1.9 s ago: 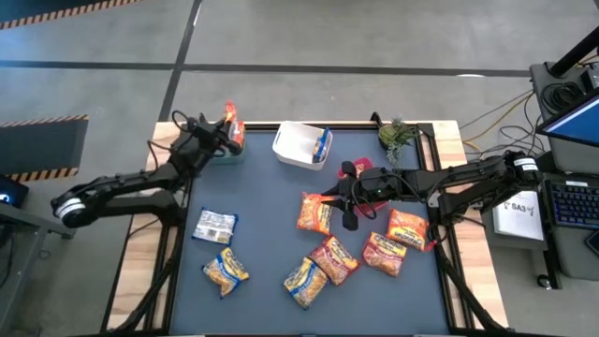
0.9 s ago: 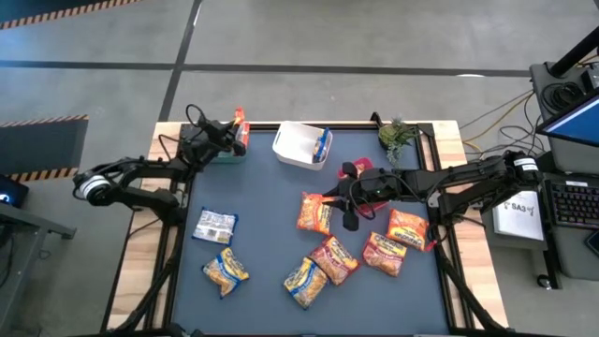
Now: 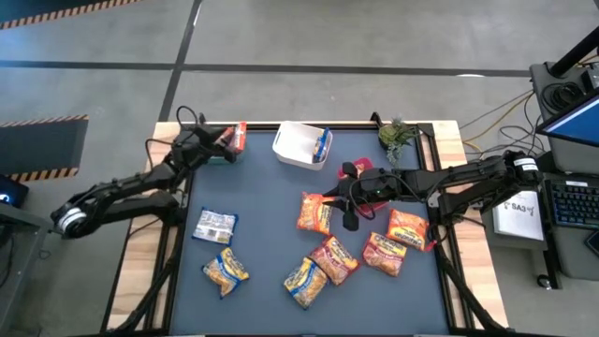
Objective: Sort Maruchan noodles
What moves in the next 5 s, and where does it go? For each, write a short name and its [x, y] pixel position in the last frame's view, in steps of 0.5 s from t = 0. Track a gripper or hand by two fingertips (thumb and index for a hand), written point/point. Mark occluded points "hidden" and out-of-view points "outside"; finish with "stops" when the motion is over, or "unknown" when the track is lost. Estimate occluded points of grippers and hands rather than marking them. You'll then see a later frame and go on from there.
robot's left gripper: [228, 129]/[234, 133] [222, 136]/[228, 139] [227, 142]/[233, 145] [211, 135]/[219, 137] [216, 135]/[223, 138] [219, 135]/[228, 139] [221, 136]/[229, 140] [224, 140]/[225, 140] [226, 135]/[226, 135] [224, 139]/[231, 142] [226, 137]/[233, 140]

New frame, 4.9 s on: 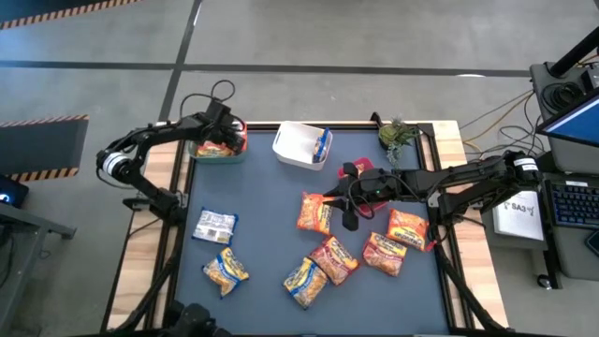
robot's left gripper: [225, 137]/[233, 141] [227, 139]/[227, 139] [225, 127]/[225, 127] [224, 135]/[229, 138] [227, 138]/[228, 139] [230, 130]/[230, 130] [251, 155]/[251, 155] [249, 209]/[249, 209] [216, 233]/[216, 235] [217, 230]/[216, 242] [223, 230]/[222, 243]
robot's right gripper: [323, 202]/[323, 197] [323, 203]/[323, 198] [323, 203]/[323, 198] [323, 203]/[323, 198] [323, 203]/[323, 198] [323, 203]/[323, 198] [320, 203]/[321, 199] [321, 233]/[322, 231] [321, 232]/[321, 230] stops

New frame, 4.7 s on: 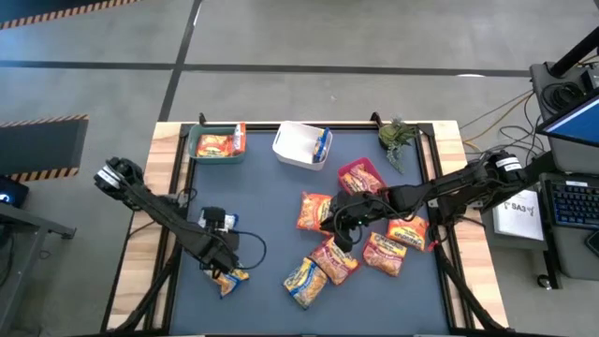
blue and white noodle packet: [215, 227] [216, 222] [219, 219] [217, 218] [244, 219] [263, 219] [260, 218] [258, 217] [258, 217] [255, 215] [260, 189]
robot's left gripper: [218, 228]/[217, 242] [226, 226]/[225, 236] [258, 216]/[258, 216] [218, 220]/[218, 220] [257, 216]/[257, 216] [251, 230]/[251, 230] [246, 228]/[246, 228] [246, 227]/[246, 227] [247, 228]/[247, 228] [243, 223]/[243, 223] [245, 198]/[245, 198]
robot's right gripper: [320, 229]/[320, 226] [320, 229]/[320, 226] [319, 227]/[319, 225] [317, 226]/[318, 223] [315, 226]/[315, 223] [299, 215]/[300, 214] [280, 213]/[285, 208] [268, 216]/[276, 208] [264, 217]/[267, 213] [264, 215]/[267, 212] [270, 199]/[272, 195]

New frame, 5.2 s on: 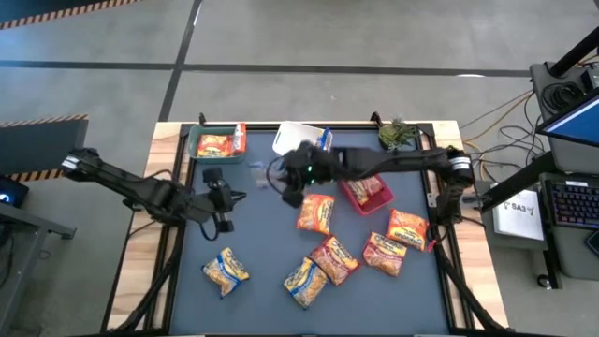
blue and white noodle packet: [265, 174] [280, 138] [293, 142] [301, 145] [303, 146] [303, 146] [303, 146] [303, 146] [300, 147] stops
human hand: outside outside [341, 335]/[351, 328] [330, 330]/[340, 320] [329, 328]/[338, 317] [328, 326]/[337, 313] [327, 325]/[335, 310] [328, 325]/[338, 309] outside outside outside
robot's left gripper: [246, 194]/[246, 194] [244, 180]/[244, 180] [233, 169]/[233, 169] [233, 170]/[233, 170] [233, 170]/[233, 170] [233, 170]/[233, 170] [234, 171]/[234, 171] [234, 171]/[234, 171] [234, 171]/[234, 171] [251, 158]/[251, 158] [262, 151]/[262, 151]
robot's right gripper: [279, 177]/[281, 172] [297, 138]/[296, 132] [302, 135]/[298, 132] [311, 136]/[306, 134] [313, 143]/[308, 141] [316, 141]/[310, 140] [316, 142]/[311, 140] [319, 142]/[309, 139] [322, 132]/[311, 126] [316, 144]/[317, 138] [318, 169]/[318, 169]

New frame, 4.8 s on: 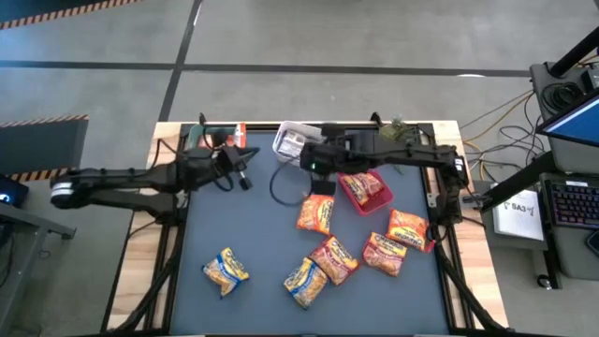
red noodle packet: [385, 254] [385, 254] [385, 254] [385, 254] [385, 254] [385, 254] [383, 254] [372, 253] [362, 253] stops
blue and yellow noodle packet: [305, 283] [305, 283] [305, 283] [305, 283] [305, 283] [305, 283] [304, 283] [298, 285] [293, 287] stops
robot's left gripper: [260, 149]/[260, 149] [263, 157]/[263, 157] [270, 177]/[270, 177] [280, 202]/[280, 202] [289, 209]/[289, 209] [316, 223]/[316, 223] [335, 232]/[335, 232] [333, 233]/[333, 233] [337, 240]/[337, 240] [350, 253]/[350, 253] [345, 252]/[345, 252]
robot's right gripper: [317, 159]/[317, 158] [321, 185]/[321, 184] [329, 211]/[329, 210] [346, 232]/[346, 232] [370, 262]/[373, 260] [392, 271]/[404, 266] [395, 263]/[407, 259] [371, 260]/[380, 257] [374, 257]/[383, 254] [372, 255]/[381, 252] [365, 255]/[372, 251]

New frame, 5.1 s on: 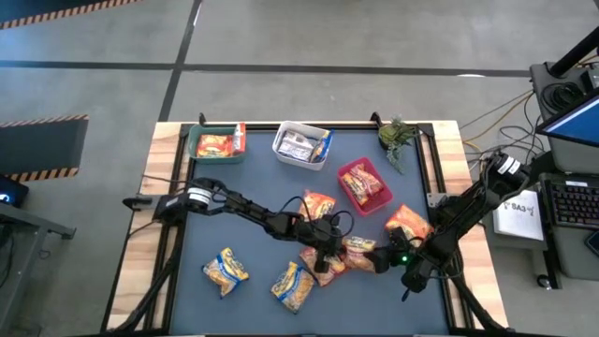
red noodle packet: [358, 254] [358, 254] [356, 253] [356, 253] [354, 251] [354, 251] [352, 246] [348, 227] [351, 197] [358, 179] [364, 183]
robot's left gripper: [345, 252]/[345, 252] [343, 252]/[343, 252] [337, 252]/[337, 252] [336, 252]/[336, 252] [336, 252]/[336, 252] [336, 252]/[336, 252] [329, 241]/[329, 241] [307, 216]/[307, 216] [281, 195]/[281, 195] [278, 189]/[278, 189] [276, 187]/[276, 187]
robot's right gripper: [363, 255]/[370, 251] [363, 254]/[368, 250] [369, 259]/[379, 255] [361, 257]/[370, 253] [358, 255]/[365, 250] [359, 253]/[363, 250] [359, 250]/[362, 247] [354, 233]/[357, 229] [358, 194]/[362, 188] [369, 184]/[368, 177] [380, 195]/[375, 189]

